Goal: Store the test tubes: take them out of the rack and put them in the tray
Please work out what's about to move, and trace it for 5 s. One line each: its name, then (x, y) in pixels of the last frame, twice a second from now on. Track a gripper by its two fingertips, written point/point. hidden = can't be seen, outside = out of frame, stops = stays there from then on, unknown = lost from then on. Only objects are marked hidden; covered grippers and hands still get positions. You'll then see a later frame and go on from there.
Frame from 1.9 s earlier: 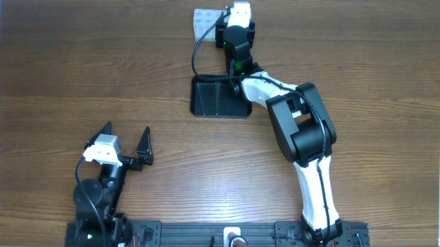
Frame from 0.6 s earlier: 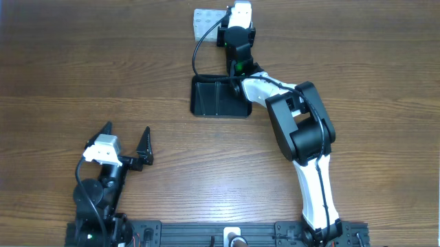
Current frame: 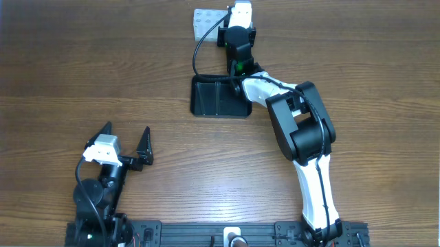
robot's right gripper: (232, 12)/(239, 12) (234, 13)/(239, 13) (236, 12)/(238, 12) (236, 12)/(237, 12) (235, 12)/(237, 13) outside outside (244, 23)/(245, 24) (227, 54)/(229, 54) (232, 80)/(234, 81) (233, 78)/(237, 79)

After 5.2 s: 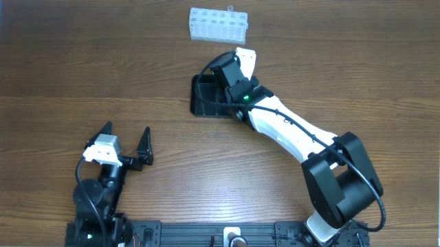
robot's right gripper: (225, 76)/(243, 79) (216, 72)/(247, 77) (207, 65)/(238, 70) (219, 13)/(253, 20) (218, 10)/(251, 11) (216, 0)/(248, 2) (216, 2)/(248, 3) (219, 8)/(244, 9) (224, 8)/(241, 9) (227, 8)/(238, 8) (229, 8)/(236, 8)

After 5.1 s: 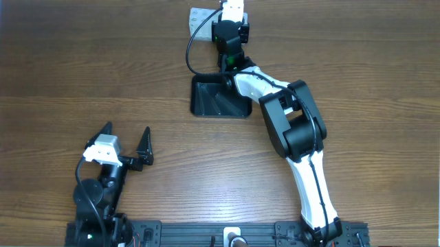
robot's right gripper: (229, 8)/(235, 8) (231, 6)/(234, 7) (233, 7)/(233, 7) (233, 7)/(233, 7) outside outside outside (246, 21)/(247, 21) (241, 66)/(241, 66) (242, 73)/(242, 73) (241, 76)/(241, 76)

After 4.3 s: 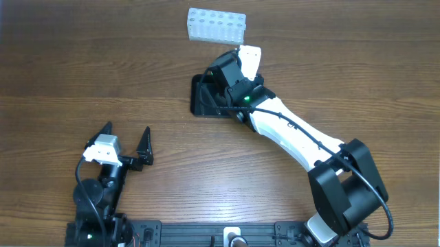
clear test tube: (229, 104) (227, 108) (226, 112) stops
robot's right gripper: (243, 74)/(243, 74) (241, 72)/(241, 72) (234, 77)/(250, 80) (219, 70)/(250, 73) outside/(305, 6) (310, 59)/(358, 54) (317, 111)/(361, 112) (313, 122)/(353, 125) (311, 124)/(348, 129) stops

